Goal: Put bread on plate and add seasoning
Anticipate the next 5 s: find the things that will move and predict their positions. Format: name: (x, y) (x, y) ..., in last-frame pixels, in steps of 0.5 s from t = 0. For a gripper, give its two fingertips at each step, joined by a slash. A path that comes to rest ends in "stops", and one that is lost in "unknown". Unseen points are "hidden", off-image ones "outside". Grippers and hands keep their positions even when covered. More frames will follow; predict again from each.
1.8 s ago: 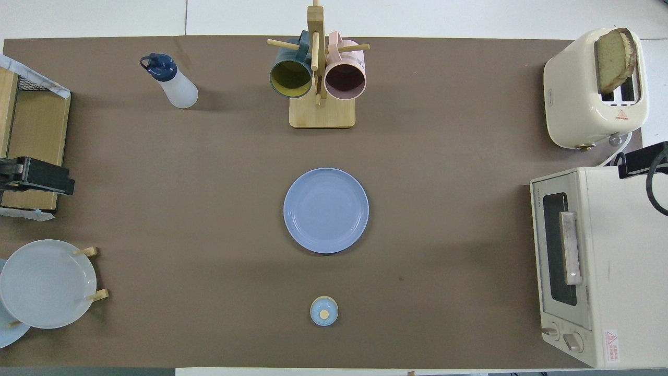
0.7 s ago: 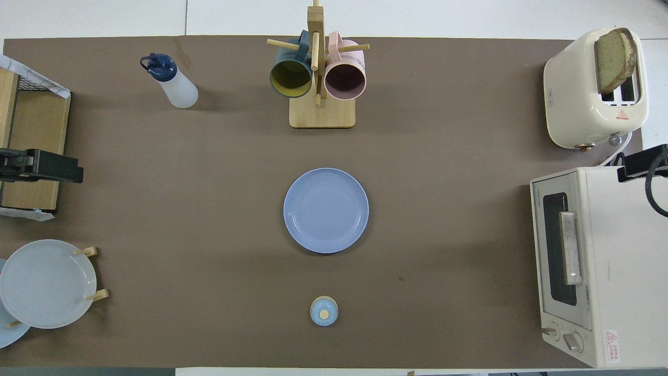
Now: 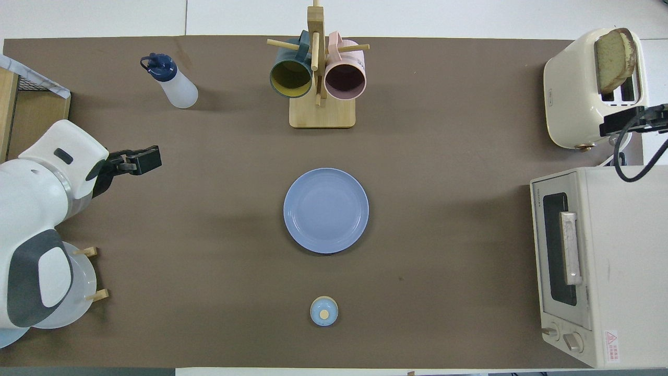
slice of bread: (615, 63) (615, 63) (615, 63) (615, 63) (615, 63) (616, 62) (611, 63) (541, 106) (472, 148) (390, 173) (321, 187)
robot's left gripper: (154, 149)/(106, 151) (176, 136)/(133, 137) (188, 131)/(149, 132) (184, 115)/(146, 117) (187, 102)/(150, 104) (188, 92)/(150, 94) (190, 85)/(153, 87) (189, 77)/(152, 80) (190, 74)/(152, 77) (187, 70)/(150, 75) (187, 68)/(150, 73)
robot's right gripper: (661, 126)/(605, 129) outside/(626, 87) (660, 60)/(610, 70) (644, 60)/(597, 72) (651, 54)/(612, 68) (630, 58)/(614, 64) (641, 50)/(636, 53) (630, 59)/(625, 62) (517, 141)/(514, 142) (401, 171)/(398, 171) (326, 189)/(323, 188)

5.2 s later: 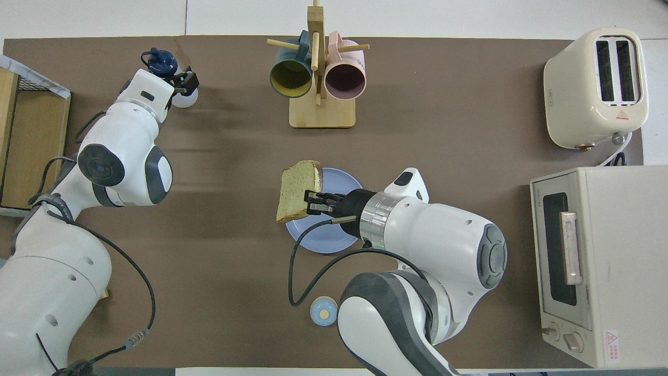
slice of bread: (300, 191) (299, 202) (301, 210) (304, 211) (308, 212) (316, 212) (323, 213) stops
squeeze bottle with blue cap: (173, 79) (170, 78) (163, 73) (141, 74) (122, 97) (124, 135) (134, 179) (139, 220) (149, 242) (157, 254) (181, 260)
robot's left gripper: (187, 68)/(151, 73) (179, 68)/(158, 70) (169, 63)/(151, 65) (150, 64)/(130, 65) (134, 91)/(112, 89) (140, 137)/(119, 128) (142, 187)/(124, 172) (140, 228)/(127, 207) (165, 249)/(155, 227) (172, 260)/(167, 236) (195, 272)/(192, 247)
robot's right gripper: (311, 197)/(308, 197) (308, 207)/(306, 207) (313, 216)/(310, 216) (317, 218)/(314, 218) (327, 216)/(310, 217) (348, 208)/(315, 210) (366, 194)/(335, 195) (392, 170)/(362, 175) (415, 166)/(387, 167) (402, 182)/(365, 172) (303, 203)/(268, 192)

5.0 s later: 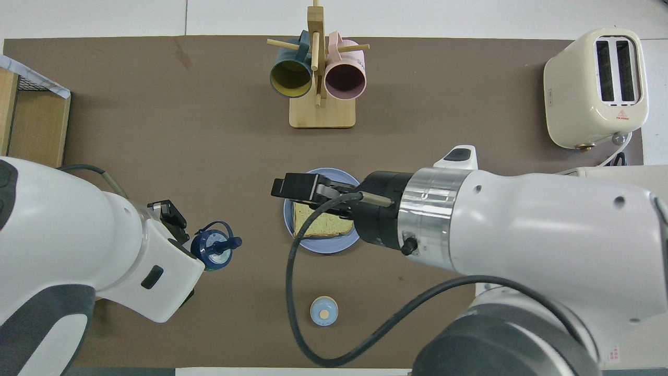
robot's left gripper: (193, 271)/(190, 246) (206, 274)/(203, 249) (208, 273)/(205, 249) (208, 275)/(205, 251) (209, 275)/(206, 252) (210, 275)/(207, 252) (211, 276)/(208, 252) (213, 276)/(208, 252) (212, 276)/(207, 252) (215, 272)/(211, 250) (219, 269)/(214, 248)
robot's right gripper: (311, 201)/(276, 189) (276, 224)/(240, 219) (272, 224)/(239, 222) (270, 227)/(239, 226) (262, 236)/(231, 236) (261, 236)/(233, 237) (256, 241)/(229, 243) (254, 241)/(234, 242) (251, 240)/(242, 240) (254, 235)/(245, 235) (258, 231)/(249, 231)

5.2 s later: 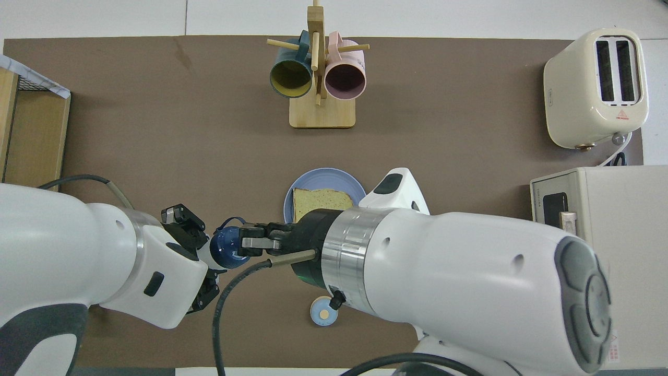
robot's left gripper: (219, 269)/(214, 248) (219, 269)/(214, 248) (219, 269)/(214, 248) (220, 268)/(215, 247) (221, 268)/(215, 247) (222, 275)/(217, 254) (222, 276)/(217, 255) (221, 279)/(216, 258) (220, 279)/(215, 258) (220, 282)/(212, 262) (213, 280)/(204, 260)
robot's right gripper: (258, 231)/(249, 231) (258, 230)/(249, 230) (258, 230)/(249, 230) (261, 226)/(253, 226) (263, 225)/(254, 225) (281, 209)/(274, 209) (282, 209)/(273, 208) (351, 194)/(300, 196) (502, 162)/(453, 166) (598, 172)/(545, 169) (635, 150)/(576, 148)

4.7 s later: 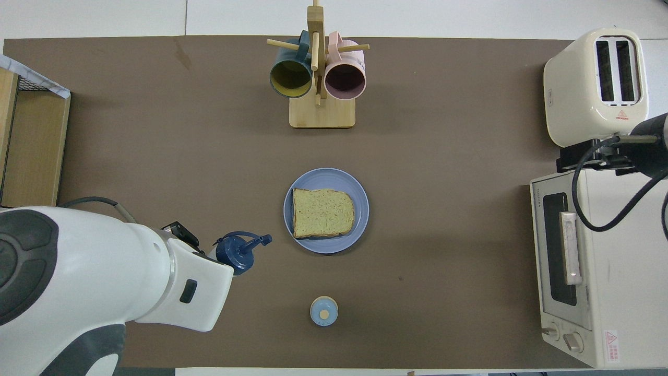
squeeze bottle with blue cap: (202, 265) (209, 257) (230, 236) (238, 229) (246, 223) (260, 219) (261, 219) (263, 219) (260, 217) (248, 205) (245, 201)
robot's left gripper: (215, 282)/(207, 262) (219, 275)/(210, 256) (234, 251)/(224, 233) (252, 238)/(244, 220) (258, 225)/(253, 208) (266, 221)/(262, 205) (265, 222)/(263, 208) (261, 220)/(259, 205) (261, 221)/(260, 207) (242, 205)/(241, 190) (240, 200)/(240, 186)
robot's right gripper: (617, 168)/(561, 166) (645, 152)/(586, 151) (649, 166)/(590, 166) (649, 165)/(591, 166) (655, 163)/(597, 163) (647, 168)/(590, 168) (642, 169)/(585, 170) (647, 168)/(590, 168) (647, 168)/(589, 169) (651, 169)/(593, 169) (653, 169)/(595, 169)

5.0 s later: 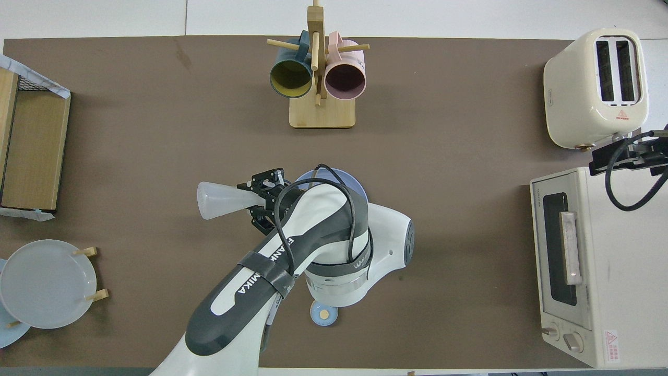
squeeze bottle with blue cap: (243, 200) (267, 217) (262, 213) (239, 195) (252, 202) (277, 222) (261, 215) (237, 198) (223, 192) hidden hidden
robot's left gripper: (239, 200)/(239, 185) (269, 223)/(270, 208) (266, 222)/(267, 208) (227, 189)/(225, 175) (247, 200)/(246, 186) (277, 228)/(278, 214) (264, 220)/(264, 206) (230, 195)/(228, 181) (230, 190)/(226, 177) (197, 183)/(189, 169) (170, 183)/(160, 168)

